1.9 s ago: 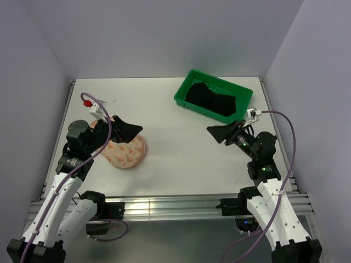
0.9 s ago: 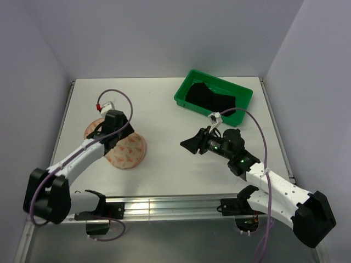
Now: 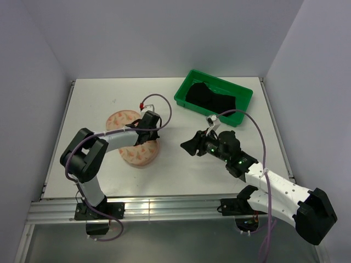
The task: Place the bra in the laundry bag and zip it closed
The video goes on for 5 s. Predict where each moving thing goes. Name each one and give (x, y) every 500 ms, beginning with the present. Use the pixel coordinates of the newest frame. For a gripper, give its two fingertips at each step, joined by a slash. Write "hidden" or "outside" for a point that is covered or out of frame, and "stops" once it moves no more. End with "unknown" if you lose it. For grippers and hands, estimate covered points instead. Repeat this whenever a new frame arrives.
peach patterned mesh laundry bag: (133, 139) (146, 138) (146, 137) (145, 137) (142, 137) (139, 137) (127, 145) (125, 148) stops
robot's left gripper: (155, 135)/(155, 135) (161, 136)/(161, 136) (165, 139)/(171, 140) (164, 141)/(164, 141) (151, 133)/(151, 133) (109, 143)/(109, 143) (88, 146)/(101, 132) (118, 135)/(132, 130) (126, 127)/(141, 131) stops
robot's right gripper: (181, 144)/(187, 142) (182, 143)/(189, 141) (188, 140)/(191, 140) (187, 144)/(192, 144) (166, 142)/(175, 143) (162, 146)/(163, 146) (158, 156)/(158, 156) (162, 145)/(172, 145) (198, 89)/(202, 89) (191, 98)/(200, 97) (187, 96)/(197, 96)

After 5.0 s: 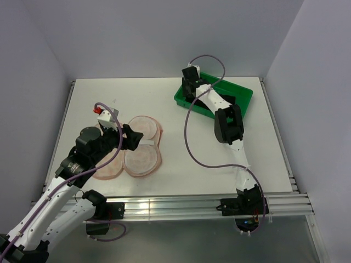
black bra: (210, 100) (211, 99) (205, 88) (196, 86) (177, 101) (165, 115) (163, 124) (159, 143) (156, 157) (154, 157) (151, 151)
robot's left gripper: (126, 129)/(142, 133) (125, 129)/(141, 133) (127, 130)/(142, 134) (136, 123)/(150, 126) (156, 114)/(169, 120) (160, 113)/(166, 115) (159, 117)/(159, 117) (156, 137)/(156, 137) (156, 147)/(156, 147) (156, 148)/(156, 148) (150, 140)/(152, 144)
robot's right gripper: (187, 95)/(197, 95) (196, 100)/(196, 100) (199, 84)/(199, 84) (201, 68)/(201, 68) (174, 99)/(174, 99) (167, 107)/(167, 107) (163, 116)/(172, 111) (177, 136)/(179, 114) (171, 138)/(166, 118) (171, 146)/(165, 130) (163, 132)/(163, 132)

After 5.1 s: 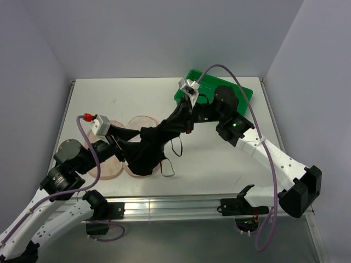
black bra: (150, 150) (134, 140) (132, 144) (123, 133) (133, 146) (136, 145) stops
robot's left gripper: (139, 131)/(148, 142) (101, 125)/(119, 131) (96, 127)/(114, 131) (99, 127)/(118, 131) (100, 128)/(119, 132) (104, 126)/(123, 131) (108, 126)/(126, 131) (109, 125)/(127, 129) (111, 127)/(128, 130) (111, 127)/(128, 130) (112, 130)/(126, 130)
robot's right gripper: (159, 127)/(159, 127) (136, 123)/(136, 123) (132, 127)/(132, 127) (124, 119)/(124, 119) (134, 131)/(134, 131) (138, 126)/(138, 126) (141, 125)/(141, 125) (143, 125)/(143, 125) (140, 125)/(149, 122) (147, 112)/(160, 110) (162, 136)/(168, 136)

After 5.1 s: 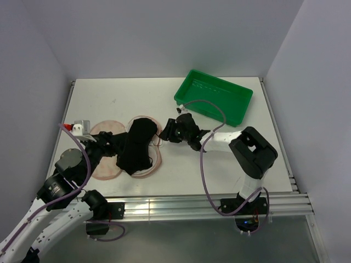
robot's left gripper: (112, 132)/(127, 132) (112, 134)/(127, 133) (111, 133)/(127, 133) (111, 133)/(127, 133) (112, 133)/(127, 133) (119, 136)/(136, 135) (116, 133)/(130, 128) (81, 148)/(87, 142) (81, 162)/(87, 155) (86, 157)/(86, 157) (89, 145)/(89, 145)
robot's right gripper: (160, 136)/(165, 137) (160, 139)/(165, 140) (160, 141)/(160, 141) (153, 142)/(153, 142) (156, 145)/(156, 145) (152, 143)/(159, 143) (157, 145)/(160, 145) (171, 148)/(171, 148) (174, 147)/(174, 147) (173, 148)/(175, 148) (170, 155)/(175, 154)

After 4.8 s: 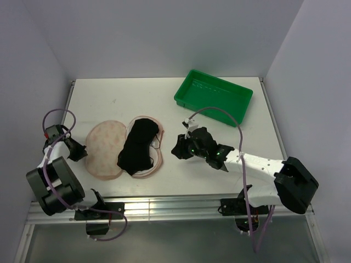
peach patterned mesh laundry bag: (125, 148) (129, 145) (135, 144) (140, 143) (142, 144) (142, 145) (142, 145) (144, 145) (146, 147) stops
robot's left gripper: (86, 154)/(86, 154) (96, 139)/(96, 139) (109, 134)/(109, 134) (134, 135)/(134, 135) (153, 144)/(157, 143) (143, 128)/(152, 125) (136, 116)/(145, 111) (135, 114)/(143, 110) (121, 138)/(130, 132) (116, 141)/(125, 134) (119, 139)/(127, 133)
robot's right gripper: (172, 152)/(175, 150) (168, 154)/(171, 154) (162, 151)/(163, 152) (157, 149)/(158, 149) (158, 148)/(159, 148) (161, 149)/(170, 150) (152, 161)/(164, 162) (154, 160)/(154, 160) (165, 157)/(166, 156) (171, 143)/(182, 141) (163, 166)/(174, 167)

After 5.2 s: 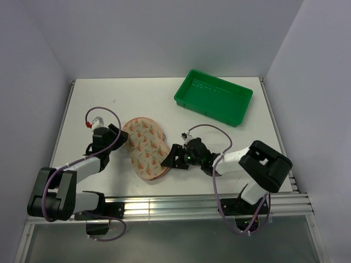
peach patterned mesh laundry bag: (148, 148) (145, 140) (149, 119) (149, 119) (150, 120) (152, 125) (156, 130) (156, 130) (157, 130) (159, 130) (160, 130)
robot's left gripper: (120, 139)/(127, 133) (124, 143)/(125, 143) (123, 142)/(132, 136) (113, 123)/(120, 116) (121, 114)/(124, 112) (125, 126)/(125, 126) (130, 151)/(138, 143) (116, 147)/(127, 139) (125, 141)/(133, 136) (130, 137)/(131, 136) (130, 139)/(131, 139)
robot's right gripper: (161, 164)/(170, 165) (168, 148)/(168, 148) (171, 126)/(181, 127) (169, 147)/(178, 147) (164, 149)/(173, 148) (163, 146)/(175, 146) (175, 125)/(188, 125) (164, 150)/(175, 149) (152, 152)/(161, 155) (151, 149)/(160, 155) (152, 145)/(160, 152)

